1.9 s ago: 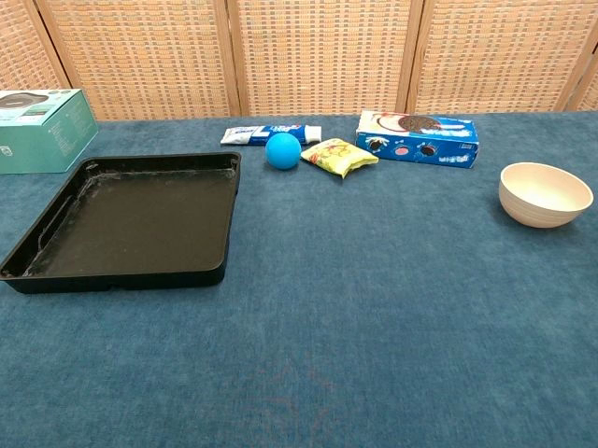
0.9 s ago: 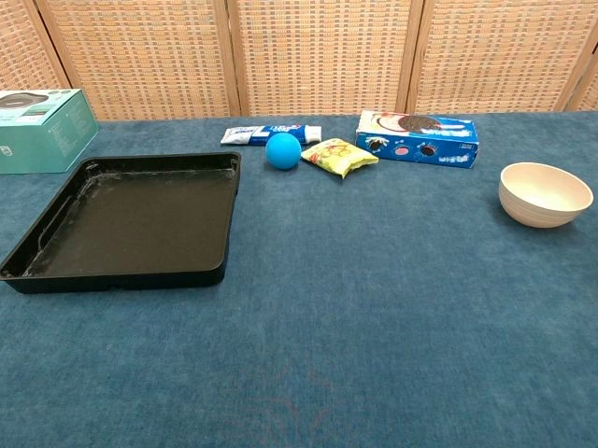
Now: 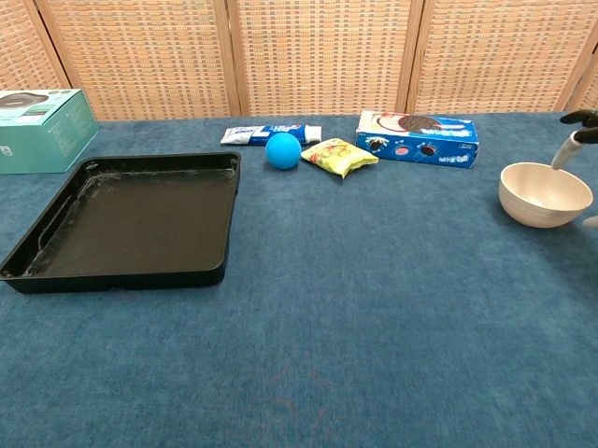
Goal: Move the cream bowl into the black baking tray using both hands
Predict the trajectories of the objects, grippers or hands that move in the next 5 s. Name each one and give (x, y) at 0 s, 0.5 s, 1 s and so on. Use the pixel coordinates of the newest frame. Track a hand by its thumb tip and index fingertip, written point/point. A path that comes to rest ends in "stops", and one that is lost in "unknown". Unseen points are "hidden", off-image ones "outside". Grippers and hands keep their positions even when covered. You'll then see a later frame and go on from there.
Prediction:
cream bowl: (546, 195) (546, 195) (547, 194) (560, 187) (542, 173) (456, 153) (366, 177) (341, 196) (336, 207) stops
right robot hand: (584, 223)/(555, 167) (572, 231)/(554, 188) (563, 232)/(558, 202) (549, 219)/(560, 196) (525, 204)/(535, 179) (442, 189)/(449, 161) (354, 215)/(357, 187) (348, 224)/(327, 175) (405, 217)/(365, 141) (502, 198)/(462, 105) outside

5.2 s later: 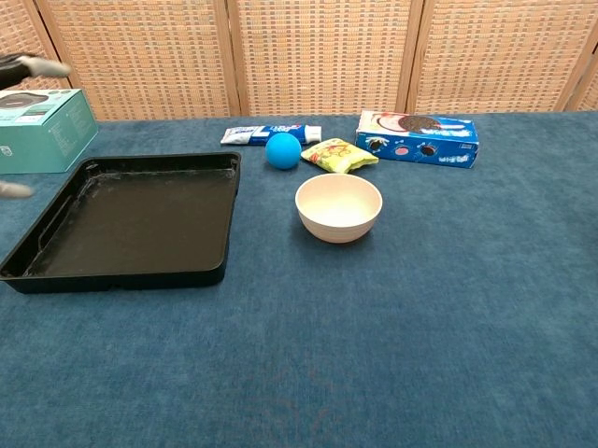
cream bowl: (338, 207) (338, 207) (338, 207) (338, 207) (336, 203) (323, 180) (235, 146) (158, 171) (139, 198) stops
left robot hand: (32, 192)/(69, 71) (174, 161)/(206, 109) (246, 204)/(275, 170) (283, 239)/(304, 213) (300, 238)/(316, 215) (294, 203)/(300, 192) (208, 171)/(213, 160) (132, 198)/(136, 186) (107, 225)/(128, 187) (75, 221)/(111, 138) (21, 200)/(37, 108)

